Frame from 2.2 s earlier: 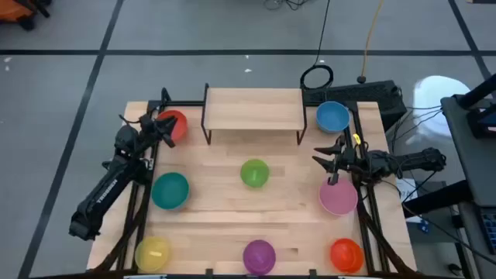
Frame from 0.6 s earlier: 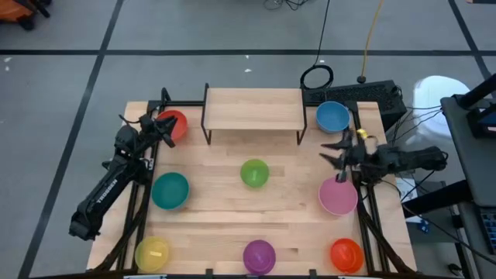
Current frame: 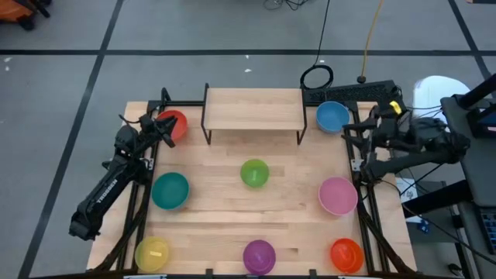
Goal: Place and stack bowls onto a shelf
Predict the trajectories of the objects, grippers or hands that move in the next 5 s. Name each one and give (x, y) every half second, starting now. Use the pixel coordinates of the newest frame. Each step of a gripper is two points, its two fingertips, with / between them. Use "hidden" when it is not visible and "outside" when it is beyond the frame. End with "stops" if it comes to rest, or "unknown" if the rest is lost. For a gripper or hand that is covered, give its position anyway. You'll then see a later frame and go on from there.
pink bowl: (338, 196) (338, 196) (338, 196) (338, 196) (338, 196) (338, 197) (329, 199) (305, 164) (281, 119) (275, 101) (282, 98)
robot's right gripper: (341, 134)/(342, 126) (332, 138)/(334, 129) (327, 160)/(327, 152) (335, 174)/(334, 167) (333, 179)/(332, 172) (331, 184)/(331, 177) (324, 181)/(324, 181) (300, 148)/(300, 148) (290, 94)/(290, 94) (284, 81)/(284, 81) (289, 84)/(289, 84)

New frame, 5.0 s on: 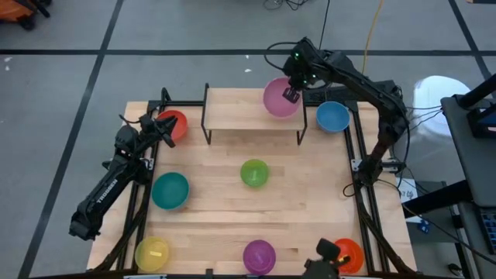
robot's left gripper: (176, 117)/(179, 119) (176, 117)/(179, 119) (176, 117)/(179, 119) (176, 117)/(179, 119) (176, 117)/(179, 119) (179, 119)/(180, 122) (169, 128)/(170, 131) (168, 150)/(170, 152) (154, 165)/(157, 166) (168, 171)/(170, 173) (186, 179)/(189, 180)
robot's right gripper: (289, 84)/(289, 84) (292, 88)/(292, 88) (292, 90)/(294, 87) (291, 90)/(292, 86) (295, 90)/(296, 85) (314, 94)/(315, 88) (325, 108)/(326, 102) (328, 117)/(328, 112) stops

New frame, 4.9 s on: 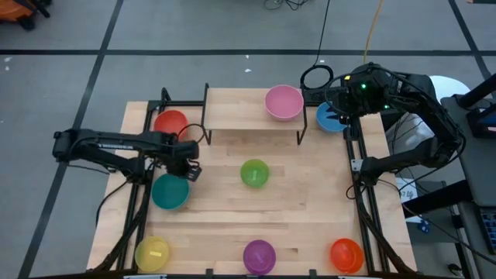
teal bowl: (170, 191) (170, 191) (172, 190) (172, 188) (166, 185) (164, 188) (164, 188) (164, 188) (170, 179) (180, 164) (190, 148)
robot's left gripper: (185, 177)/(188, 179) (185, 183)/(189, 184) (186, 189)/(190, 189) (193, 191)/(197, 191) (200, 189)/(204, 190) (179, 190)/(184, 190) (178, 194)/(182, 194) (177, 195)/(182, 195) (178, 193)/(182, 194) (181, 193)/(181, 193) (204, 173)/(204, 174)

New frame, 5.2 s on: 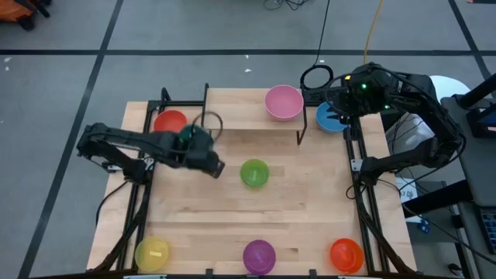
teal bowl: (195, 142) (220, 127) (245, 113) (256, 120) (258, 139) (260, 147) (262, 155) (262, 159) (265, 162) (266, 157) (267, 145)
robot's left gripper: (211, 153)/(211, 153) (232, 106)/(232, 106) (256, 112)/(256, 112) (258, 140)/(258, 140) (253, 161)/(253, 161) (257, 169)/(257, 170) (257, 171)/(257, 171) (258, 173)/(258, 173) (258, 173)/(258, 174) (258, 168)/(258, 168) (260, 157)/(258, 160)
robot's right gripper: (328, 117)/(328, 112) (332, 111)/(333, 107) (328, 106)/(329, 102) (307, 111)/(307, 106) (286, 113)/(286, 108) (284, 137)/(283, 134) (278, 145)/(276, 141) (279, 154)/(277, 151) (282, 165)/(279, 162) (279, 168)/(279, 168) (276, 161)/(276, 161)

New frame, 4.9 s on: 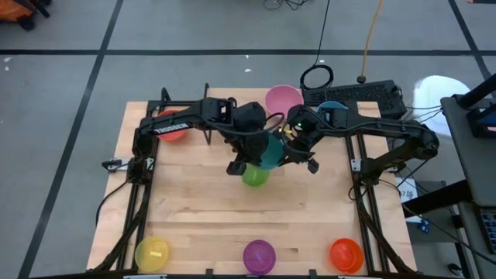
teal bowl: (266, 151) (274, 118) (283, 91) (291, 88) (288, 93) (285, 100) stops
robot's left gripper: (260, 161)/(259, 164) (252, 136)/(251, 140) (239, 136)/(239, 140) (230, 127)/(231, 131) (230, 127)/(231, 131) (230, 127)/(231, 131) (230, 127)/(230, 131) (228, 128)/(228, 132) (226, 129)/(227, 133) stops
robot's right gripper: (277, 164)/(277, 164) (275, 142)/(275, 142) (285, 112)/(285, 112) (292, 108)/(292, 108) (289, 111)/(289, 111) (289, 117)/(289, 117) (287, 117)/(286, 113) (308, 106)/(309, 100) (327, 112)/(330, 108) (326, 120)/(329, 116) (326, 128)/(328, 124)

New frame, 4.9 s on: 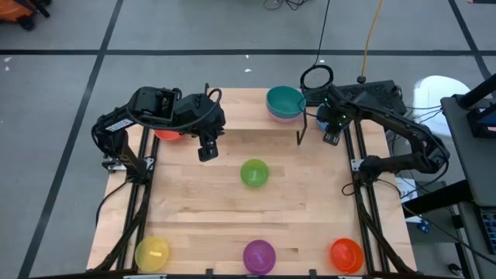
blue bowl: (332, 117) (332, 117) (332, 117) (332, 117) (332, 116) (329, 114) hidden (346, 66) (318, 70) (291, 90) (288, 99)
robot's right gripper: (327, 130)/(329, 125) (325, 128)/(327, 124) (324, 127)/(326, 123) (323, 128)/(325, 124) (321, 128)/(323, 124) (324, 124)/(324, 123) (335, 109)/(335, 109) (338, 85)/(338, 85) (312, 94)/(312, 94) (297, 109)/(297, 109) (292, 116)/(292, 116)

